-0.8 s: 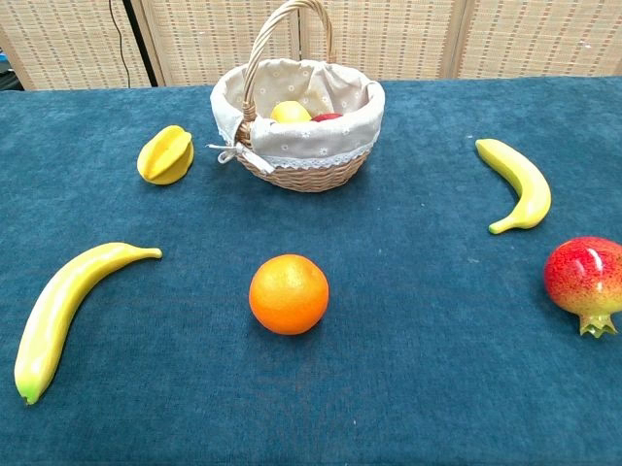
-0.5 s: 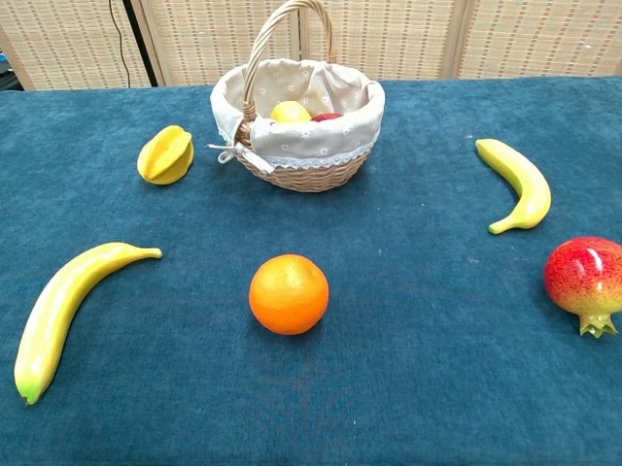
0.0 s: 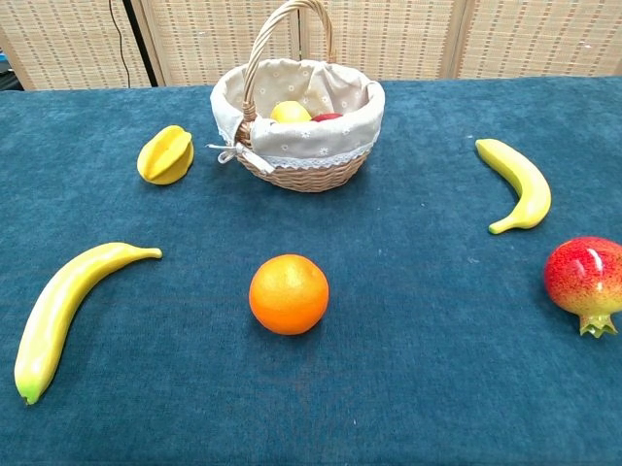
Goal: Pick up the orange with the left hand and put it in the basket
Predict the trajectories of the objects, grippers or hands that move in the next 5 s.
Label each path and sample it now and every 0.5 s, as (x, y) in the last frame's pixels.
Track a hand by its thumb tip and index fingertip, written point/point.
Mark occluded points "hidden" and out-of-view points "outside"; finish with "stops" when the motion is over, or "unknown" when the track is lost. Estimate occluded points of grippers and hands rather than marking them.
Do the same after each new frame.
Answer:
orange: (289, 294) (289, 294) (289, 294) (289, 294) (289, 294) (282, 265) (223, 165) (88, 63) (66, 22) (160, 31) (217, 47)
five-fingered robot hand: outside outside (160, 312)/(218, 174) (236, 304)/(288, 173) (291, 319)/(336, 198) (302, 296)/(328, 226) (250, 197)/(267, 150) (117, 83)/(122, 43) (95, 27)/(92, 2) (188, 31)/(188, 12) (244, 48)/(247, 29)

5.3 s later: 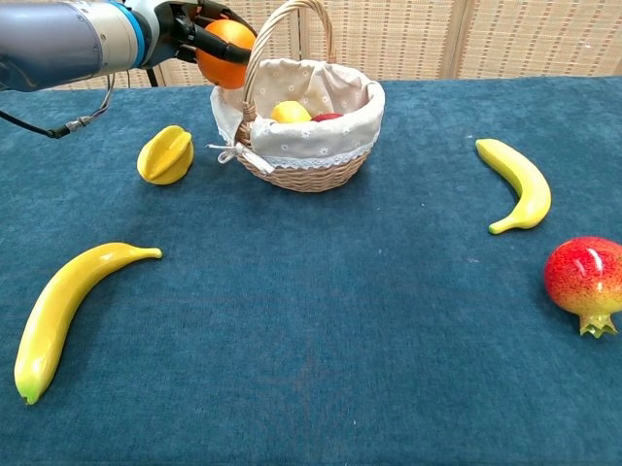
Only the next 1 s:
orange: (227, 54) (273, 140) (273, 139)
five-fingered robot hand: (255, 58)/(259, 38) (245, 66)/(224, 4) outside

